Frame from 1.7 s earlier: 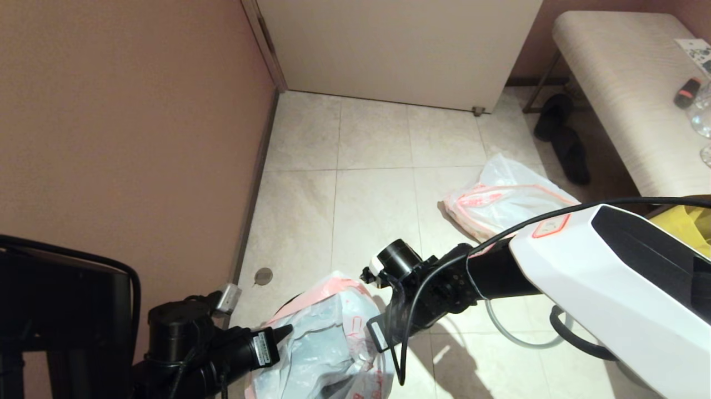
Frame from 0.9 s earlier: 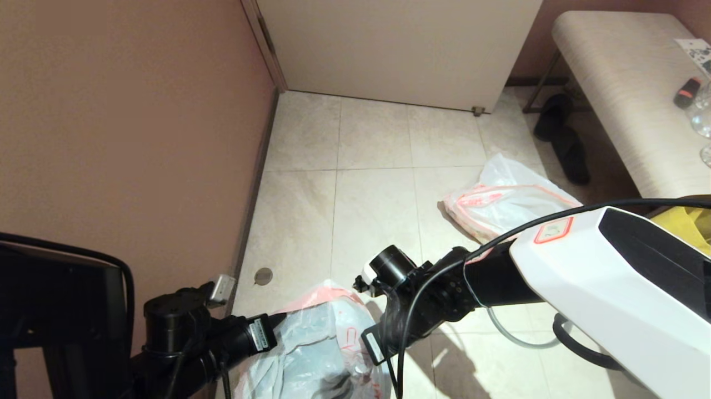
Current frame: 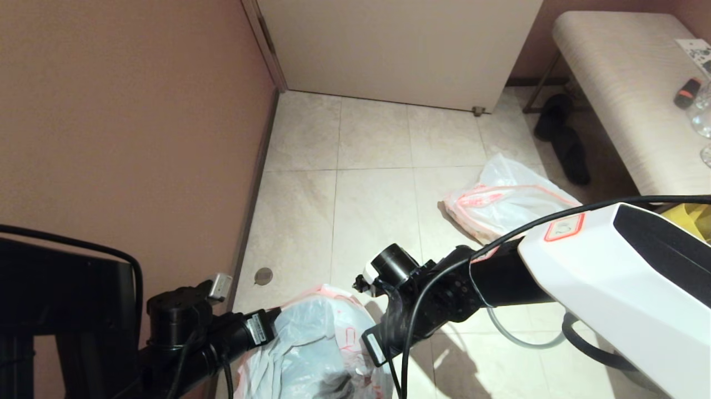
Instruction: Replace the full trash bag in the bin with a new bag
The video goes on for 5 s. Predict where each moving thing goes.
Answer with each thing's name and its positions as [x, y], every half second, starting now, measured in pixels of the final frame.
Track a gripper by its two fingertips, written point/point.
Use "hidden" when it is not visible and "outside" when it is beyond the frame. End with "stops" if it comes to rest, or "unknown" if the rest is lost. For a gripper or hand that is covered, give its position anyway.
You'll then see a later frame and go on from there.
dark ribbed trash bin: [324, 350] [332, 346] [332, 342] [327, 340] [326, 339] [335, 332] [339, 323] [342, 311] [348, 294] [354, 280] [361, 278]
white bag with pink trim: [312, 350] [320, 346] [323, 342] [319, 340] [320, 338] [323, 332] [327, 323] [331, 311] [336, 293] [342, 278] [348, 275]
robot's left gripper: [276, 314]/[277, 313] [277, 318]/[277, 318] [275, 316]/[276, 316] [271, 309]/[271, 309] [270, 311]/[270, 311] [274, 317]/[275, 316] [269, 314]/[270, 314] [268, 313]/[269, 313] [274, 319]/[274, 319] [291, 296]/[292, 296] [291, 294]/[292, 294]
robot's right gripper: [373, 352]/[378, 349] [370, 322]/[375, 320] [373, 320]/[379, 318] [366, 316]/[371, 314] [368, 312]/[373, 310] [360, 290]/[365, 290] [366, 277]/[371, 277] [371, 261]/[375, 261] [377, 252]/[381, 252] [378, 240]/[382, 240] [379, 239]/[383, 240]

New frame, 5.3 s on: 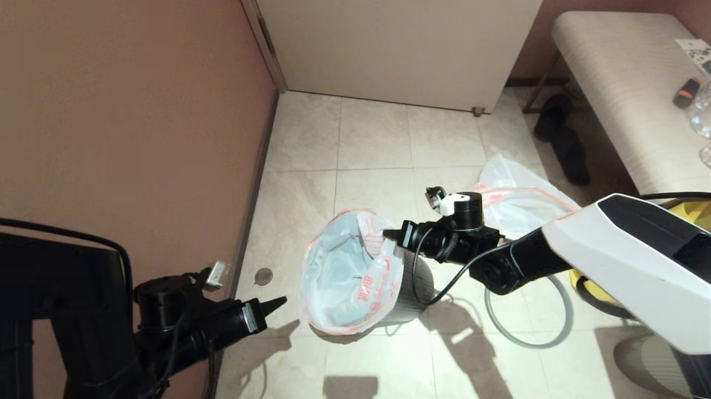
dark ribbed trash bin: [368, 276] [370, 275] [369, 272] [368, 269] [370, 273] [372, 279] [374, 284] [374, 284] [374, 284] [391, 290] [413, 295]
white bag with pink trim: [352, 273] [357, 271] [361, 268] [367, 263] [370, 269] [374, 276] [377, 283] [377, 283] [375, 283] [395, 290] [430, 293]
robot's left gripper: [282, 301]/[283, 301] [283, 310]/[284, 310] [283, 312]/[284, 312] [284, 313]/[284, 313] [286, 314]/[286, 314] [286, 315]/[287, 315] [286, 314]/[287, 314] [279, 311]/[279, 311] [269, 311]/[269, 311] stops
robot's right gripper: [385, 235]/[389, 236] [393, 241]/[396, 242] [379, 247]/[382, 248] [405, 246]/[408, 247] [432, 264]/[440, 265] [425, 266]/[448, 267] [426, 246]/[449, 245] [391, 230]/[392, 230] [393, 295]/[393, 294] [403, 311]/[403, 310] [444, 305]/[444, 304]

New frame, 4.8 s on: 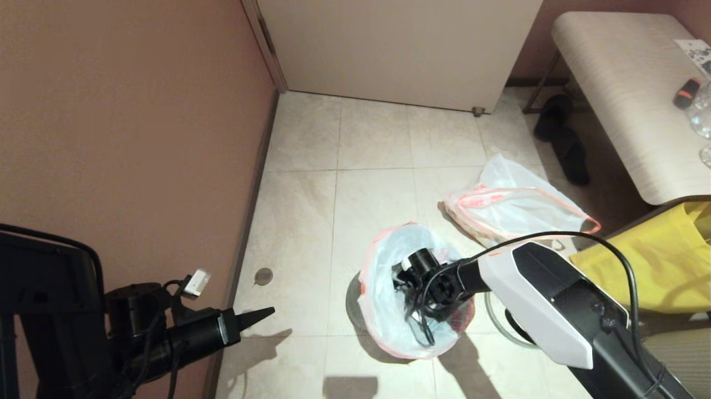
dark ribbed trash bin: [408, 293] [421, 299] [416, 317] [403, 331] [389, 329] [382, 330] [381, 330] [381, 330] [378, 324] [367, 300] [355, 276]
white bag with pink trim: [416, 292] [452, 295] [427, 317] [405, 333] [389, 330] [382, 331] [381, 331] [381, 331] [378, 325] [367, 300] [355, 275]
robot's right gripper: [426, 307]/[426, 307] [474, 307]/[474, 307] [444, 315]/[444, 314] [425, 347]/[425, 346] [413, 355]/[413, 354] [392, 332]/[393, 331] [415, 300]/[433, 294] [414, 296]/[446, 287] [418, 303]/[441, 294] [411, 283]/[415, 281] [392, 253]/[397, 251]

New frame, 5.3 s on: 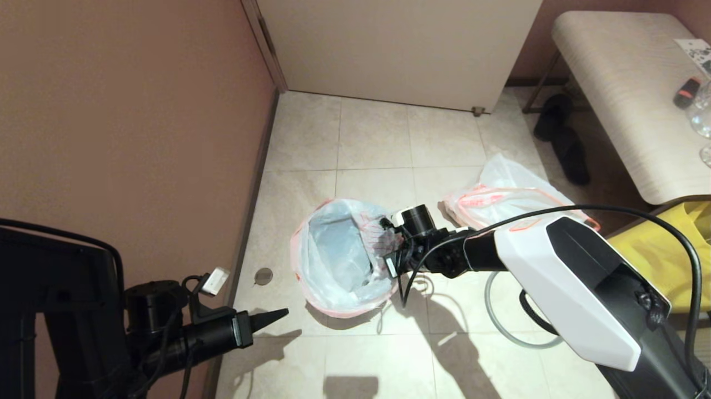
gray bin ring: [529, 305] [529, 305] [529, 305] [529, 305] [529, 305] [529, 314] [530, 322] [528, 323] [521, 291] [481, 247] [385, 217]
robot's right gripper: [388, 260]/[406, 252] [395, 255]/[428, 245] [480, 284]/[501, 284] [543, 303]/[544, 303] [568, 309]/[569, 309] [568, 322]/[582, 323] [569, 334]/[578, 335] [571, 341]/[576, 341] [575, 323]/[580, 323] [538, 246]/[543, 247] [437, 195]/[442, 194]

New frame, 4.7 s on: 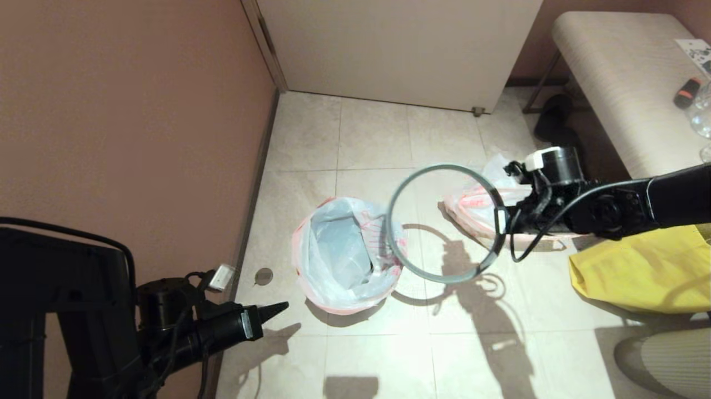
gray bin ring: [447, 224] [360, 217] [339, 265] [343, 260] [347, 256] [347, 256] [336, 261] [336, 261] [345, 251] stops
robot's left gripper: [284, 307]/[285, 307] [271, 301]/[272, 301] [271, 302]/[271, 302] [273, 302]/[274, 302] stops
robot's right gripper: [501, 221]/[505, 221] [414, 209]/[418, 208] [390, 241]/[394, 240] [394, 232]/[398, 231] [399, 232]/[403, 231] [400, 236]/[404, 235] [392, 244]/[395, 242] [387, 235]/[391, 234] [396, 227]/[400, 225] [399, 232]/[402, 231] [392, 238]/[401, 235]

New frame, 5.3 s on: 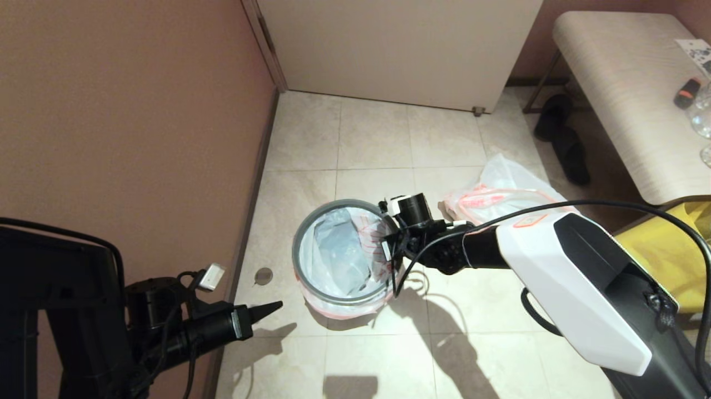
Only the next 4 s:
robot's left gripper: [277, 305]/[278, 305] [276, 304]/[277, 304] [274, 302]/[274, 302] [274, 302]/[275, 302] [274, 302]/[275, 302] [276, 305]/[276, 305] [281, 318]/[282, 318] [285, 321]/[286, 321] [299, 256]/[299, 256]
robot's right gripper: [385, 239]/[406, 232] [384, 234]/[412, 226] [378, 239]/[379, 239] [392, 271]/[393, 270] [400, 264]/[401, 264] [381, 253]/[382, 253] [401, 258]/[402, 258] [394, 264]/[395, 264] [395, 265]/[396, 265]

